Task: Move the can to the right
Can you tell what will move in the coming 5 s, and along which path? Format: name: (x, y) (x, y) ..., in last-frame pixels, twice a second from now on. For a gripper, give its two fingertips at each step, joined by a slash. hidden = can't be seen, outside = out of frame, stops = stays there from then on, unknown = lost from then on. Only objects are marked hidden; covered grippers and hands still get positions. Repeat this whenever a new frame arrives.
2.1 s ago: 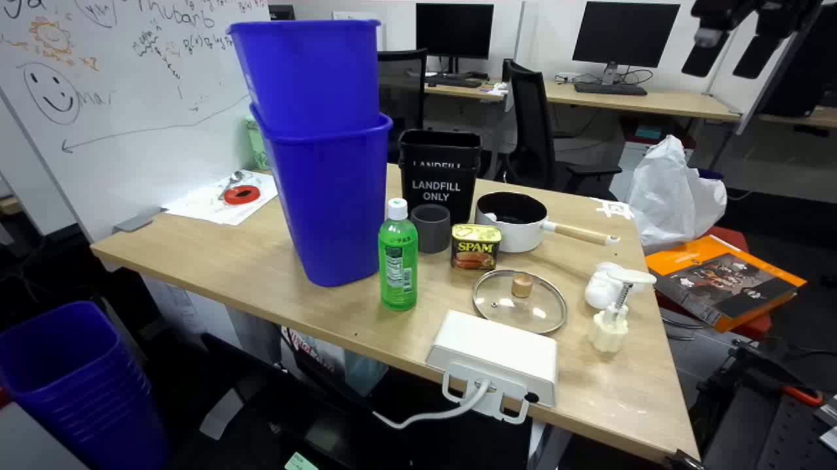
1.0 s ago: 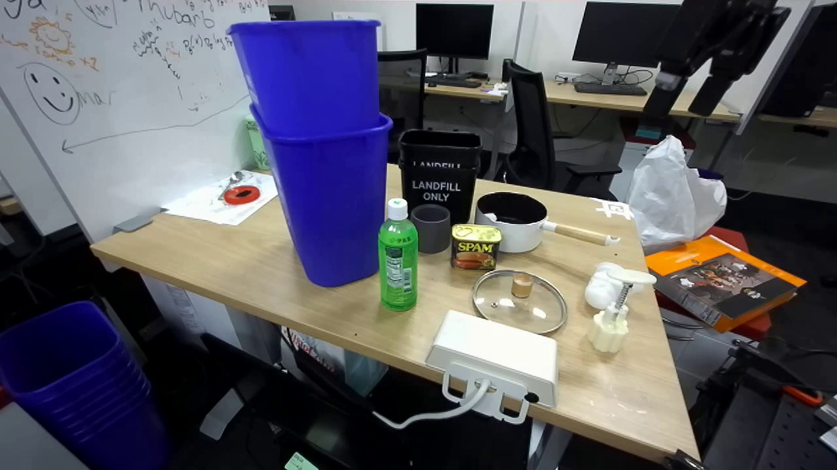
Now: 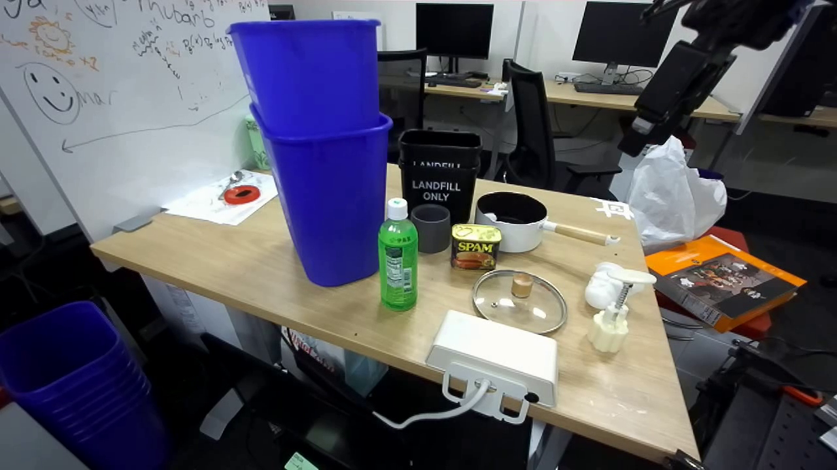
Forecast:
gripper: (651, 139)/(626, 150) (624, 140)/(608, 157) (564, 156)/(559, 186) (538, 170)/(534, 207) (536, 170)/(534, 207) (515, 169)/(525, 216) (507, 194)/(528, 243) (510, 186)/(531, 235) (510, 187)/(531, 235) (506, 178)/(525, 225) (512, 164)/(525, 206)

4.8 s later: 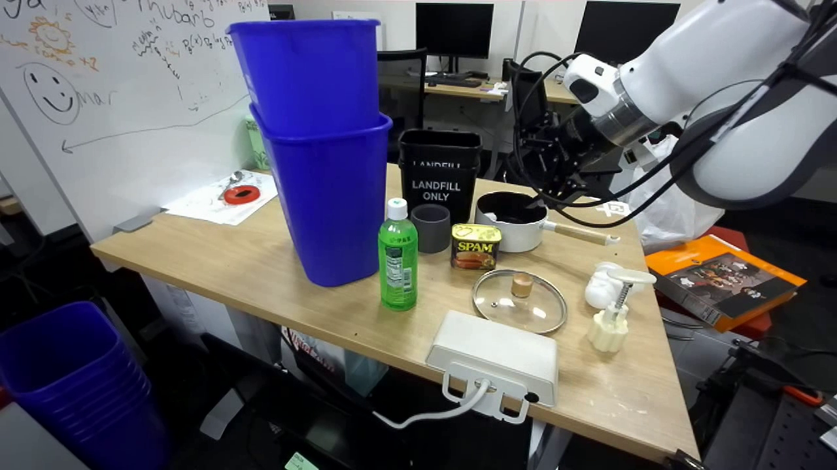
gripper: (512, 160)/(527, 204) (496, 171)/(507, 213) (481, 186)/(490, 228) (476, 205)/(486, 246) (474, 203)/(483, 244) (474, 203)/(483, 244) (474, 203)/(483, 244) (483, 217)/(492, 256) (470, 214)/(475, 253) (471, 229)/(475, 267) (469, 228)/(471, 265)

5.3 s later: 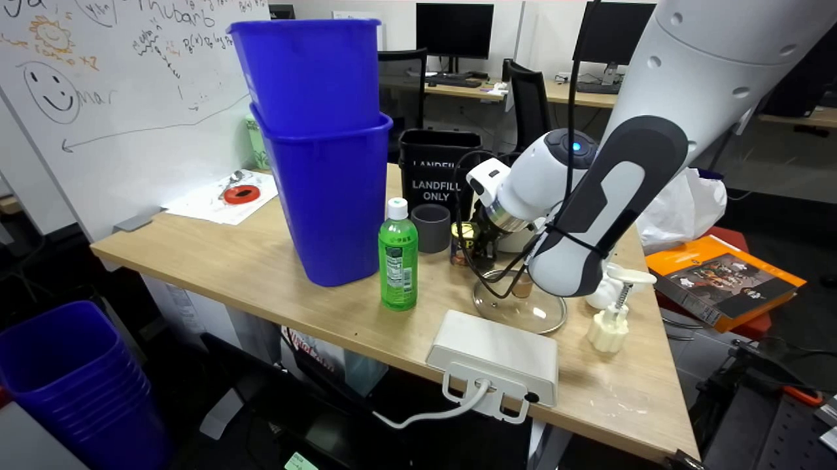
SPAM can: (473, 245) (474, 246) (476, 248) (483, 257) (485, 257) (485, 258) (481, 260) (481, 261) (485, 260) stops
glass lid with wooden knob: (519, 300) (519, 300) (519, 300) (530, 313) stops
gripper: (470, 228)/(470, 261) (472, 228)/(469, 258) (475, 231)/(472, 257) (488, 243)/(480, 267) (494, 247)/(482, 268) (495, 248)/(480, 267) (483, 246)/(470, 267) (470, 231)/(459, 253) (475, 236)/(464, 259) (484, 236)/(473, 259) (494, 245)/(481, 272)

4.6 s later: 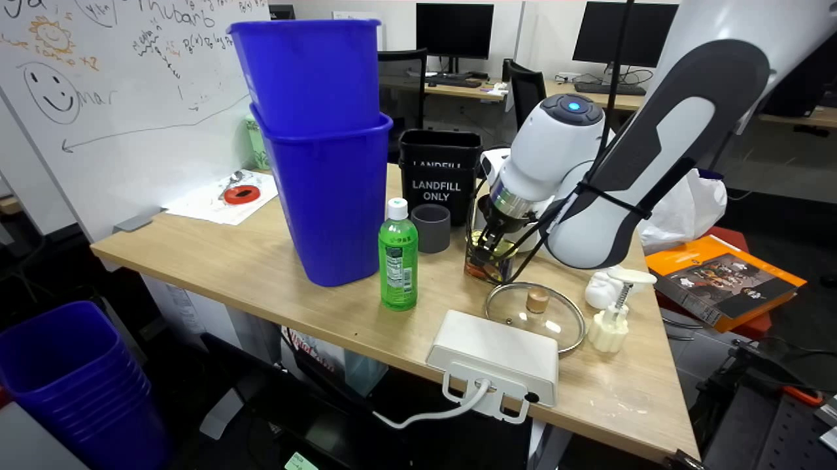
SPAM can: (489, 259) (487, 259) (484, 259) (481, 255) (475, 245) (488, 196) (509, 132) (568, 115) (641, 115) (675, 134) (677, 135)
gripper: (487, 236)/(475, 262) (493, 247)/(481, 271) (488, 246)/(477, 266) (488, 248)/(477, 267) (483, 240)/(473, 259) (473, 198)/(463, 217) (504, 118)/(494, 136) (577, 78)/(565, 101) (650, 82)/(630, 107) (673, 114)/(651, 138) (673, 113)/(651, 137)

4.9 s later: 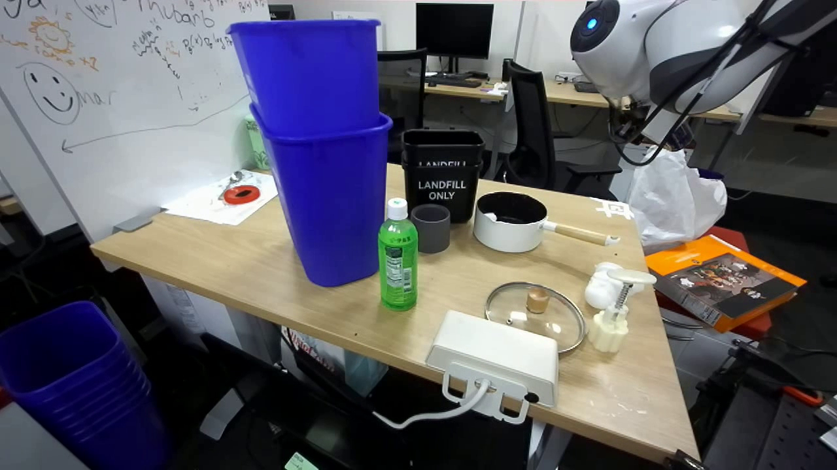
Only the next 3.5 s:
SPAM can: (676, 133) (681, 147) (664, 172) (646, 198) (618, 217) (606, 220) (600, 218) (594, 216)
gripper: (673, 113)/(651, 137) (684, 129)/(660, 151) (687, 165)/(659, 179) (665, 192)/(636, 199) (638, 217)/(611, 219) (613, 220)/(588, 220) (616, 200)/(578, 199) (614, 186)/(574, 186)

